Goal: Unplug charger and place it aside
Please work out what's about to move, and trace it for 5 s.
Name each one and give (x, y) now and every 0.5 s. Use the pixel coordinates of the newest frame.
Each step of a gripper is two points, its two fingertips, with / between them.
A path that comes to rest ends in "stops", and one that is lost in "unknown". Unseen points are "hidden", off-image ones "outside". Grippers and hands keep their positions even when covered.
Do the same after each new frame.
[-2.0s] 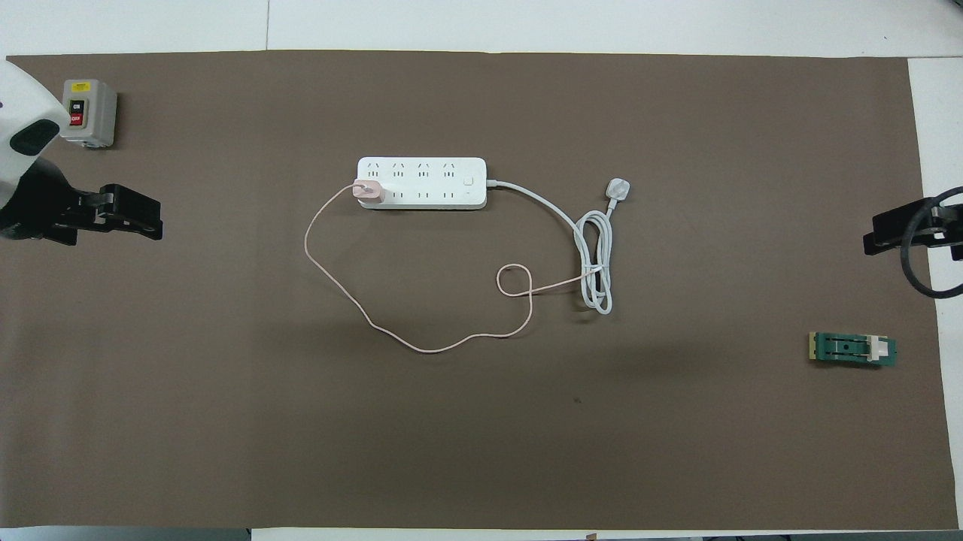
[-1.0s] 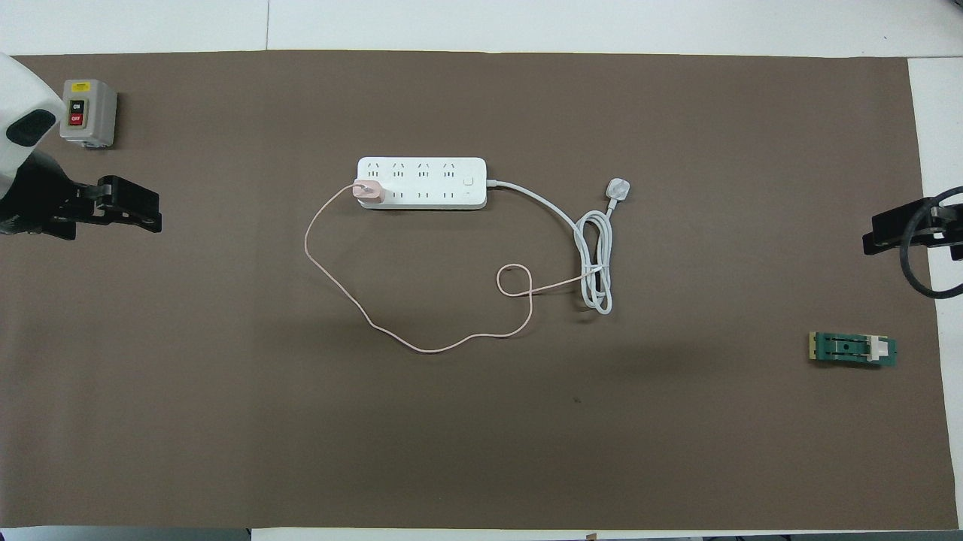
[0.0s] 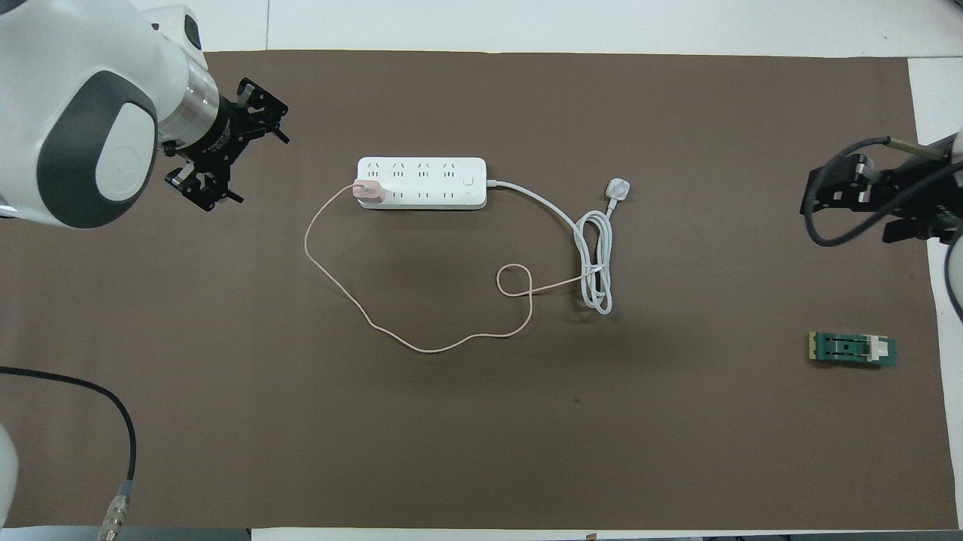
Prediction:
robot's left gripper: (282, 137)/(243, 193) (325, 138)/(306, 195) (345, 141)/(338, 197) (362, 148)/(358, 199) (361, 144)/(356, 195) (363, 152)/(358, 204) (364, 159)/(359, 211) (368, 161)/(364, 213) (367, 162)/(362, 214) (368, 178)/(366, 207) (368, 183)/(367, 200)
robot's right gripper: (868, 234)/(793, 206) (714, 232)/(674, 177) (632, 217)/(614, 159) (579, 210)/(570, 154) (556, 214)/(545, 159) (537, 213)/(532, 158) (506, 216)/(507, 163) (489, 211)/(488, 158) (485, 224)/(479, 172) (487, 220)/(479, 169) (485, 207)/(477, 157)

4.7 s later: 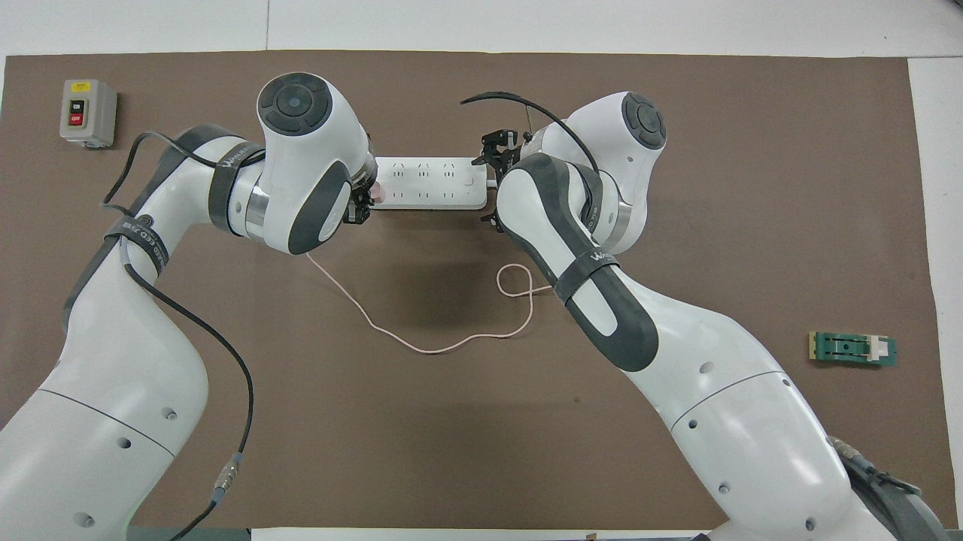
pink charger with cable: (369, 191) (369, 191) (369, 191) (369, 191) (369, 191) (369, 191) (368, 189) (357, 182) (343, 173) (291, 175) (254, 196)
robot's left gripper: (368, 183)/(367, 200) (368, 183)/(367, 200) (368, 183)/(367, 200) (368, 183)/(367, 200) (368, 183)/(367, 200) (368, 183)/(367, 200) (367, 182)/(366, 199) (350, 173)/(349, 192) (330, 161)/(324, 179) (270, 174)/(253, 188) (232, 210)/(212, 216)
robot's right gripper: (486, 215)/(477, 164) (484, 206)/(476, 155) (483, 203)/(477, 153) (483, 203)/(478, 153) (482, 203)/(478, 157) (482, 203)/(478, 157) (482, 203)/(478, 157) (482, 203)/(479, 157) (482, 202)/(479, 157) (483, 201)/(479, 151) (501, 195)/(499, 140)

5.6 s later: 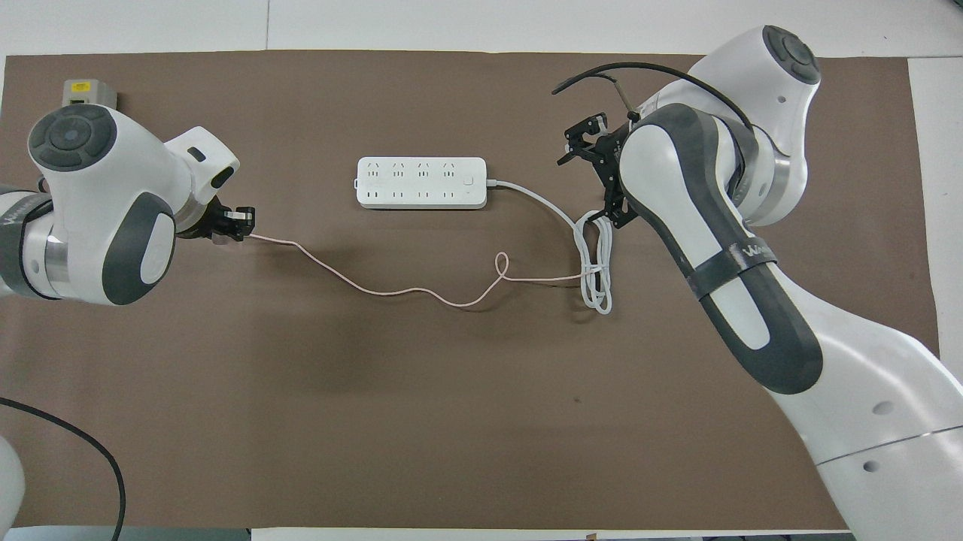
pink charger with cable: (223, 233) (229, 259) (218, 278) (208, 276) (199, 273) stops
robot's left gripper: (236, 233)/(217, 234) (240, 257)/(221, 258) (227, 275)/(208, 277) (186, 280)/(137, 281) (136, 249)/(67, 253) (112, 213)/(36, 228) (101, 229)/(20, 251) (83, 215)/outside (150, 232)/(64, 237) (174, 255)/(92, 252) (155, 252)/(72, 251)
robot's right gripper: (589, 214)/(562, 163) (694, 232)/(638, 199) (796, 234)/(726, 213) (869, 241)/(789, 233) (876, 252)/(795, 245) (896, 239)/(816, 239) (899, 238)/(819, 238) (911, 237)/(829, 236) (910, 242)/(828, 242) stops

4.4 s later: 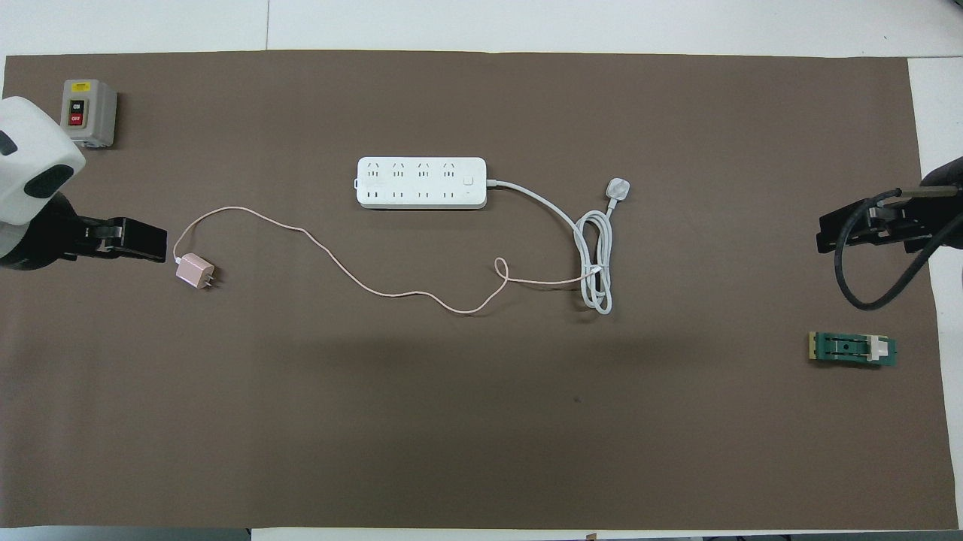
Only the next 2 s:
robot's left gripper: (175, 255)/(93, 252) (157, 252)/(74, 251) stops

